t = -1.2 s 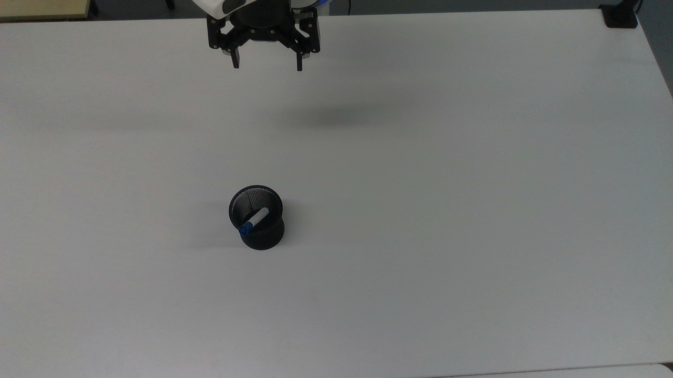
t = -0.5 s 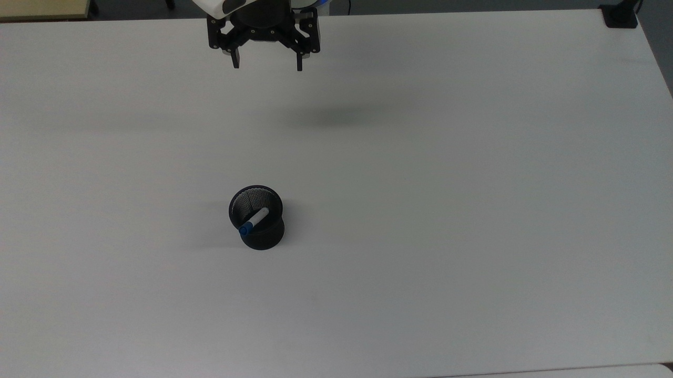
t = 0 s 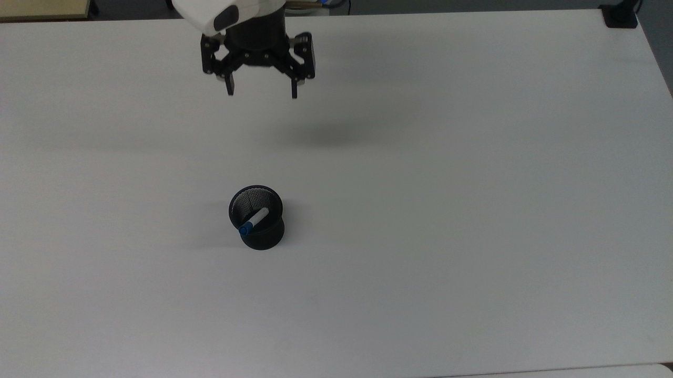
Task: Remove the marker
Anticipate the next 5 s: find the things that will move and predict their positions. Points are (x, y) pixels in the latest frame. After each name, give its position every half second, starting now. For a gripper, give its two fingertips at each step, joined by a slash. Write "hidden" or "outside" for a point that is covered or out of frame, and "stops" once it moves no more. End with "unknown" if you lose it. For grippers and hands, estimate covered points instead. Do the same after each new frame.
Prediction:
white marker with blue cap: (256, 219) (256, 219) (256, 219) (256, 219) (257, 219) (255, 219) (238, 204) (276, 179) (321, 178) (341, 186) (354, 195)
gripper: (234, 91)/(292, 94) (232, 147)/(289, 149) (229, 202)/(280, 209) (237, 230)/(265, 236) (245, 235)/(255, 237) (242, 234)/(252, 236) (212, 209)/(222, 212) (257, 182)/(267, 185) (314, 194)/(323, 196) (326, 206)/(342, 209) (303, 196)/(353, 205)

